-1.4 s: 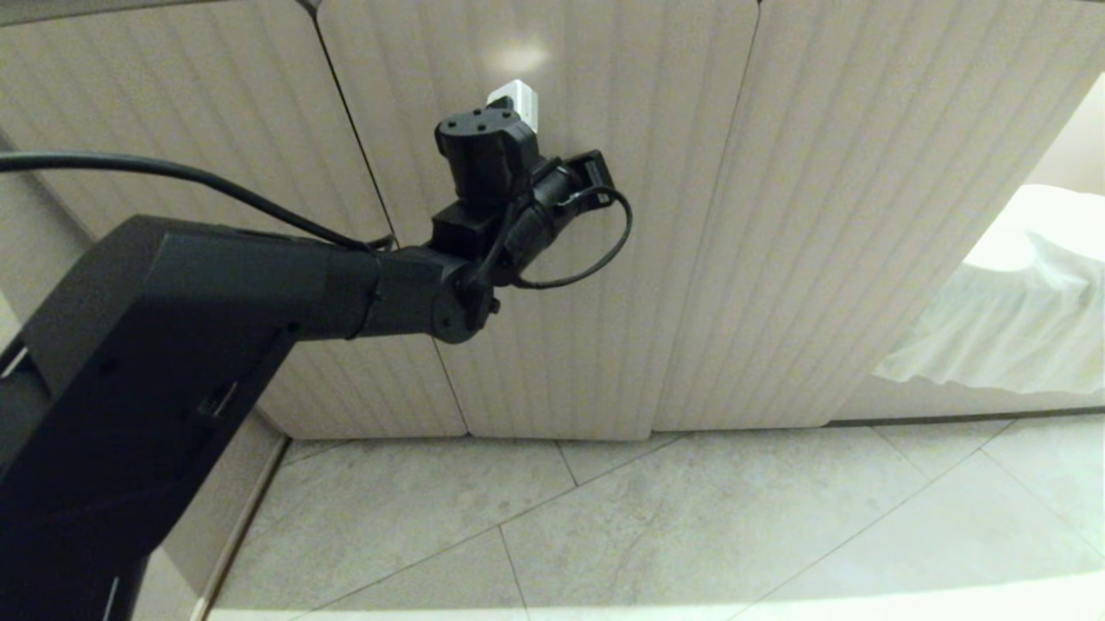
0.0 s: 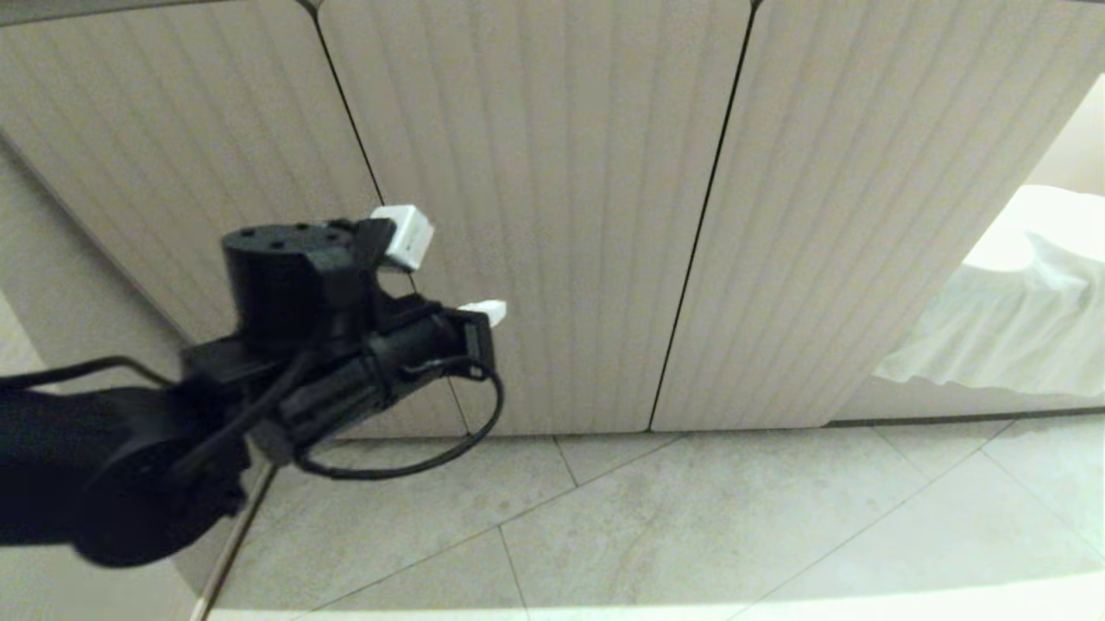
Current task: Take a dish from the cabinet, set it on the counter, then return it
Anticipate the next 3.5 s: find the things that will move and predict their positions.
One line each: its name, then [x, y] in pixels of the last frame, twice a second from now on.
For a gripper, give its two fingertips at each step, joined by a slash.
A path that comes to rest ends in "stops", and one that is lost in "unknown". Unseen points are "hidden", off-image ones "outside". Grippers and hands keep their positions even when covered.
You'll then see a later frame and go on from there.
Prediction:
robot's left gripper: [498, 304]/[500, 304] [217, 431]/[221, 431] [40, 579]/[45, 579] outside outside stops

